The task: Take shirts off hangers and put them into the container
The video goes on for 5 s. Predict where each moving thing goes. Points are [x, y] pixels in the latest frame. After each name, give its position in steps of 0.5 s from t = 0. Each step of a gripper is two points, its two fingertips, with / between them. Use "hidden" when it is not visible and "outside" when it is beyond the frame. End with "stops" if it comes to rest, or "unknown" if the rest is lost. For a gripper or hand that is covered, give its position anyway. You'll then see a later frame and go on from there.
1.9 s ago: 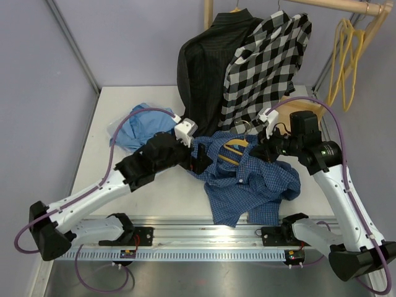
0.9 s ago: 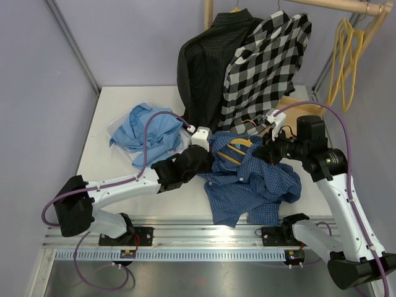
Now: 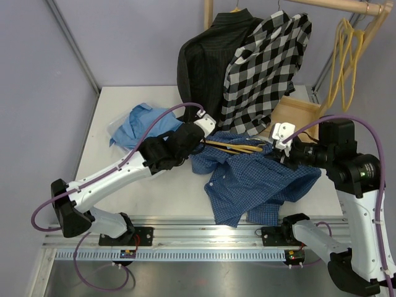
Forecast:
yellow hanger: [251, 152] [243, 148] [238, 147] [234, 148] [234, 148] [235, 149] [239, 158] [232, 168] [228, 175] [224, 176] [221, 178]
robot's left gripper: [184, 140]/[184, 140] [174, 138]/[179, 141] [163, 138]/[183, 151] [176, 147]/[178, 149] [178, 154]/[178, 154] [166, 144]/[182, 163] [183, 155]/[189, 182] [204, 167]/[204, 187] [209, 174]/[209, 184] [207, 176]/[207, 176] [206, 185]/[206, 185]
robot's right gripper: [265, 154]/[266, 152] [263, 150]/[264, 148] [259, 149]/[259, 147] [252, 151]/[253, 149] [252, 150]/[253, 149] [254, 146]/[255, 145] [252, 155]/[252, 153] [242, 170]/[241, 168] [242, 170]/[241, 168] [241, 174]/[240, 160] [242, 162]/[249, 145]

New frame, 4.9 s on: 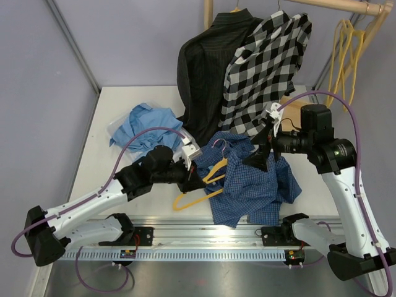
yellow hanger: [221, 178] [221, 177] [222, 177] [220, 175] [199, 168] [183, 158] [191, 154] [195, 154] [203, 165] [207, 171] [210, 175]
robot's left gripper: [206, 185]/[206, 185] [209, 184]/[209, 184] [210, 184]/[210, 184] [209, 183]/[209, 183] [182, 173]/[182, 173] [158, 170]/[158, 170] [173, 165]/[173, 165] [175, 165]/[175, 165] [182, 172]/[182, 172] [187, 178]/[187, 178] [187, 179]/[187, 179]
robot's right gripper: [243, 161]/[250, 142] [235, 162]/[243, 153] [233, 154]/[235, 151] [234, 152]/[234, 152] [268, 132]/[268, 132] [260, 160]/[260, 160] [261, 178]/[268, 164] [261, 174]/[264, 149] [251, 178]/[249, 152] [245, 189]/[240, 166] [244, 190]/[240, 168]

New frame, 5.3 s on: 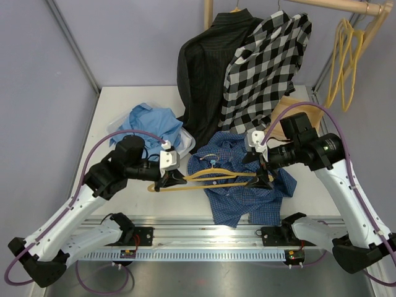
yellow hanger: [212, 178] [214, 176] [221, 167] [260, 114] [305, 100] [322, 86] [331, 72] [339, 60] [340, 54] [332, 57] [332, 59]
robot's left gripper: [187, 181]/[187, 181] [188, 179]/[188, 180] [179, 154]/[188, 178] [154, 149]/[172, 166] [153, 148]/[172, 165] [153, 148]/[172, 165] [154, 149]/[173, 165] [156, 149]/[174, 166] [157, 150]/[175, 166] [157, 149]/[174, 166] [160, 151]/[177, 169]
robot's right gripper: [245, 186]/[242, 164] [242, 182]/[241, 177] [248, 173]/[248, 173] [276, 132]/[276, 132] [315, 123]/[315, 123] [321, 99]/[321, 99] [324, 80]/[324, 80] [326, 70]/[326, 70] [325, 68]/[325, 68] [314, 68]/[335, 70] [316, 81]/[348, 83]

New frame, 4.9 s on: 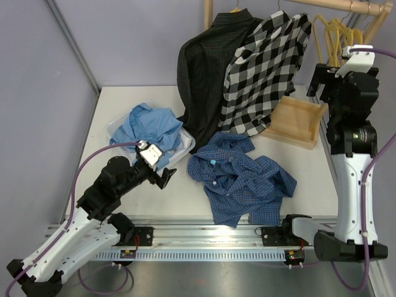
blue checked shirt: [241, 179] [241, 179] [241, 179] [241, 179] [235, 174] [223, 164] [205, 149] [124, 86] [108, 66] [119, 88] [130, 110]
yellow hanger: [332, 59] [330, 60] [325, 60] [322, 58] stops
robot's left gripper: [160, 151]/[177, 169] [174, 157]/[189, 173] [213, 170]/[224, 190] [231, 174]/[237, 195] [237, 185]/[237, 186] [227, 162]/[227, 162] [188, 109]/[188, 109] [78, 14]/[78, 14] outside outside [98, 72]/[99, 72]
robot's right gripper: [317, 78]/[348, 80] [292, 129]/[319, 124] [263, 166]/[281, 153] [259, 174]/[273, 159] [259, 173]/[275, 158] [260, 173]/[275, 158] [261, 173]/[277, 157] stops

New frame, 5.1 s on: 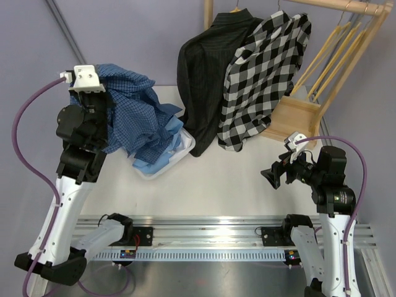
blue checked shirt: [131, 113] [140, 119] [146, 130] [151, 140] [150, 140] stops
black and white plaid shirt: [261, 77] [261, 77] [261, 77] [261, 77] [261, 77] [261, 77] [261, 77] [261, 77] [261, 77] [261, 81] [267, 85]
robot's left gripper: [99, 74]/[99, 74] [138, 106]/[138, 106] [159, 138]/[159, 138] [156, 140]/[163, 140] [142, 122]/[162, 122] [137, 127]/[158, 131] [136, 141]/[157, 148] stops
robot's right gripper: [262, 171]/[279, 157] [262, 171]/[279, 156] [262, 171]/[279, 157] [262, 171]/[279, 156] [262, 171]/[279, 156] [262, 171]/[278, 157] [254, 131]/[268, 116] [232, 83]/[254, 78] [230, 53]/[255, 57] [246, 72]/[268, 75] [280, 64]/[293, 68]

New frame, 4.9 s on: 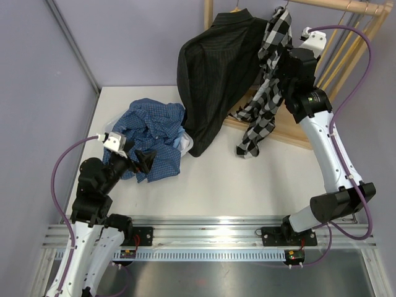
black and white plaid shirt: [267, 85] [268, 84] [271, 84] [273, 85] [277, 104] [279, 129] [271, 148] [260, 150] [250, 151] [244, 152] [244, 152]
yellow hanger: [278, 40] [278, 38] [280, 38] [281, 41] [281, 63] [276, 103] [264, 135] [248, 144] [233, 153] [226, 158] [225, 159]
robot's left gripper: [135, 142]/[156, 150] [135, 142]/[156, 150] [135, 142]/[156, 150] [135, 142]/[156, 150] [137, 142]/[157, 151] [147, 143]/[165, 155] [157, 142]/[172, 156] [196, 159]/[200, 185] [213, 164]/[220, 187] [200, 153]/[213, 173] [201, 149]/[213, 171]
robot's right gripper: [282, 63]/[297, 68] [281, 64]/[281, 64] [285, 61]/[285, 61] [290, 59]/[290, 59] [290, 90]/[290, 90] [295, 126]/[295, 126] [284, 159]/[284, 159] [262, 163]/[262, 163] [260, 166]/[260, 166] stops

